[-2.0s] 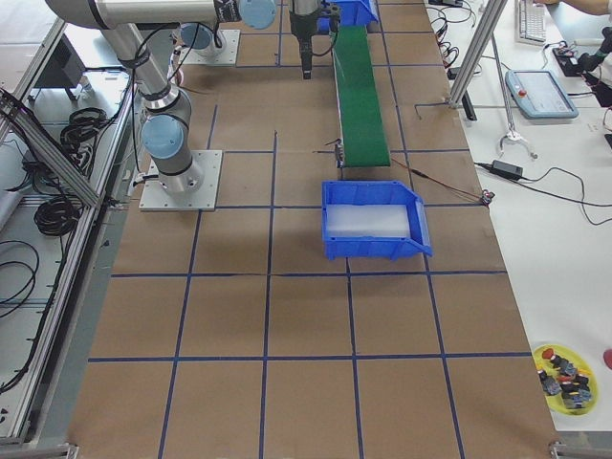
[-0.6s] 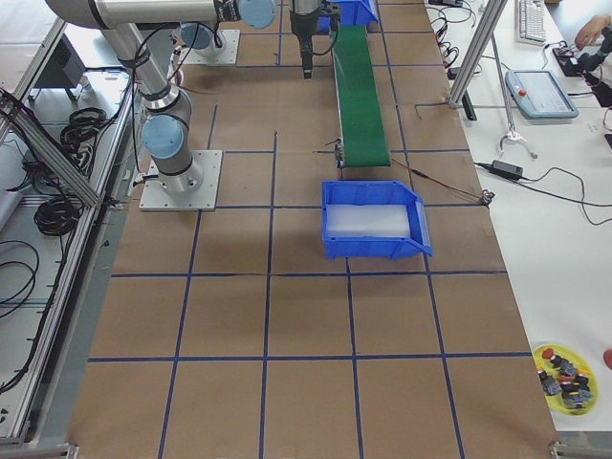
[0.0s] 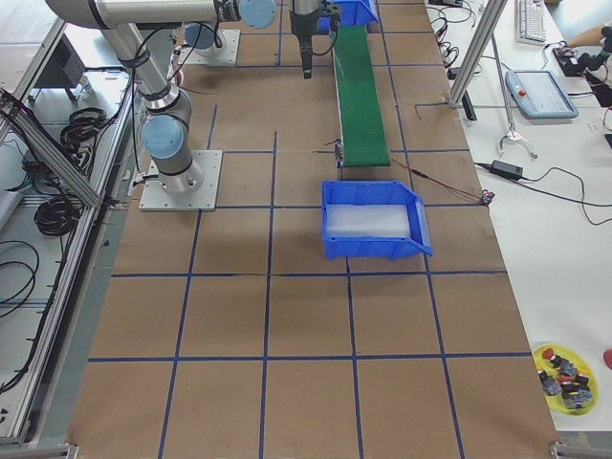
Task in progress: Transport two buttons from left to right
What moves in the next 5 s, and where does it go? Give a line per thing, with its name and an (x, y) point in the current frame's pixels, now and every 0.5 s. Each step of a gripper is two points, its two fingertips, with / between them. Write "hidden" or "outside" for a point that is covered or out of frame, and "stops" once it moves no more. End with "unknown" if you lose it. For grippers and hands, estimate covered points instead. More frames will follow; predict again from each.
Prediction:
robot's left gripper: outside outside outside outside outside/(322, 1) (322, 1)/(323, 10) (323, 6)/(324, 15) (322, 9)/(323, 17) (321, 9)/(322, 13) outside outside

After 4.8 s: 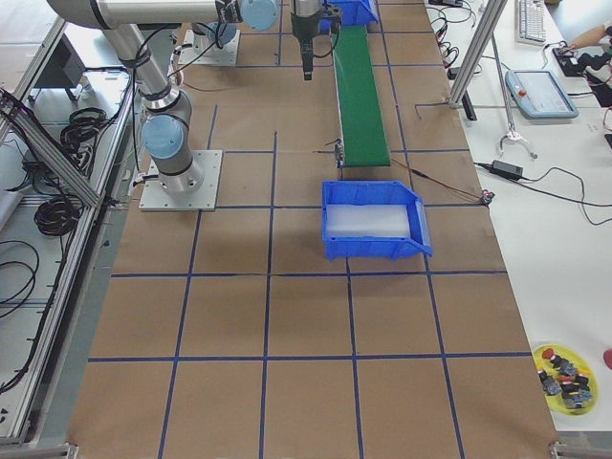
yellow-capped push button: hidden hidden (347, 15) (349, 24) (350, 32) (351, 36) (351, 39) (352, 42) (352, 45) (353, 48) (353, 51)
robot's left gripper: outside outside (342, 9)/(342, 13) (346, 28)/(347, 33) (346, 31)/(347, 36) (349, 22)/(350, 31) (349, 4)/(350, 16) outside outside outside outside

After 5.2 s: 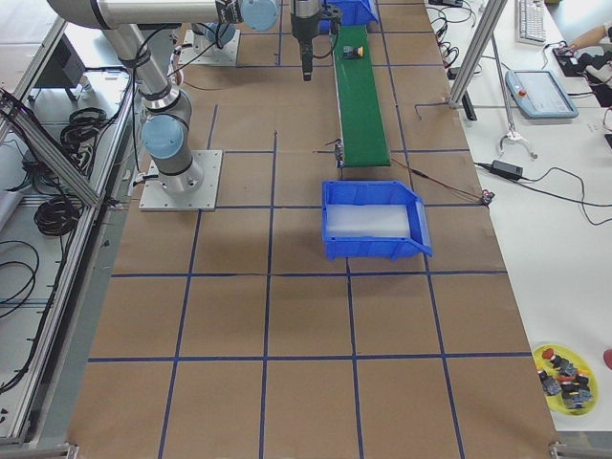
yellow-capped push button: (353, 53) (354, 55) (354, 58) (354, 61) (355, 65) (355, 68) (356, 71) (356, 75) (356, 78) (357, 81) (358, 85)
robot's left gripper: outside/(343, 1) (343, 2)/(343, 11) (344, 7)/(344, 16) (344, 10)/(344, 16) (346, 2)/(346, 6) outside outside outside outside/(347, 4) (345, 13)/(344, 18) (349, 21)/(348, 26)

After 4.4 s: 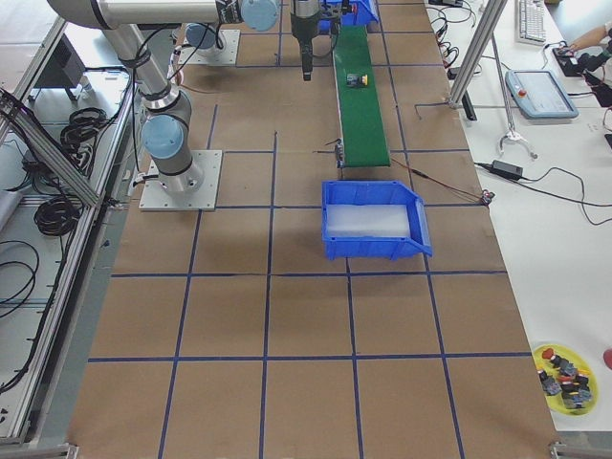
yellow-capped push button: (357, 80) (357, 84) (358, 88) (359, 91) (359, 95) (360, 99) (360, 103) (361, 107) (362, 111) (363, 116) (364, 120)
red-capped push button: (347, 9) (349, 17) (350, 26) (350, 30) (349, 33) hidden hidden hidden hidden hidden hidden
robot's left gripper: (345, 9)/(345, 15) (349, 19)/(347, 25) (351, 26)/(350, 32) (350, 29)/(350, 35) (348, 27)/(348, 37) (350, 12)/(350, 24) outside/(341, 5) outside stops
robot's right gripper: (306, 62)/(307, 80) (306, 62)/(307, 80) (306, 62)/(307, 80) (306, 63)/(307, 81) (306, 63)/(307, 81) (313, 68)/(315, 86) (343, 74)/(345, 92) (351, 80)/(353, 98) (364, 94)/(367, 113) (372, 100)/(375, 119) (371, 109)/(374, 128)

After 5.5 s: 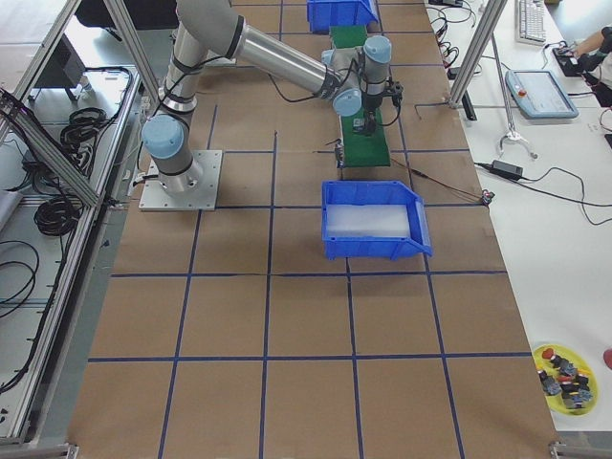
yellow-capped push button: (364, 125) (369, 122) (375, 120) (377, 149) (379, 179) (380, 208) (367, 214) (355, 221) stops
red-capped push button: hidden hidden hidden hidden hidden (356, 75) (356, 79) (357, 83) (357, 87) (358, 91) (358, 95)
robot's right gripper: (366, 118)/(368, 136) (362, 126)/(363, 136) (373, 120)/(373, 128) (393, 146)/(396, 156) (394, 192)/(398, 203) (378, 205)/(383, 216) (362, 215)/(366, 225) (352, 219)/(356, 229) (347, 221)/(351, 230) (346, 214)/(355, 233) (357, 208)/(367, 229)

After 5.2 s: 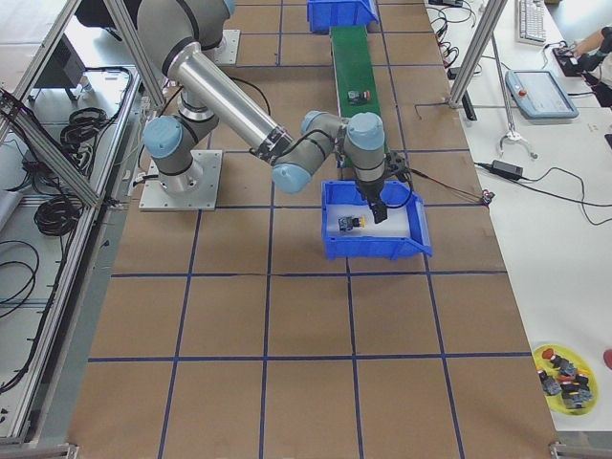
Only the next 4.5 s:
red-capped push button: (359, 97) (359, 101) (360, 105) (360, 109) (361, 113) (361, 117) (362, 122) (363, 126) stops
robot's right gripper: (366, 202)/(378, 223) (381, 166)/(394, 189) (381, 121)/(390, 143) (368, 94)/(372, 114) (357, 88)/(358, 108) (356, 99)/(357, 118) (360, 107)/(361, 125) (366, 115)/(368, 133) (364, 120)/(366, 137) (352, 127)/(353, 139)

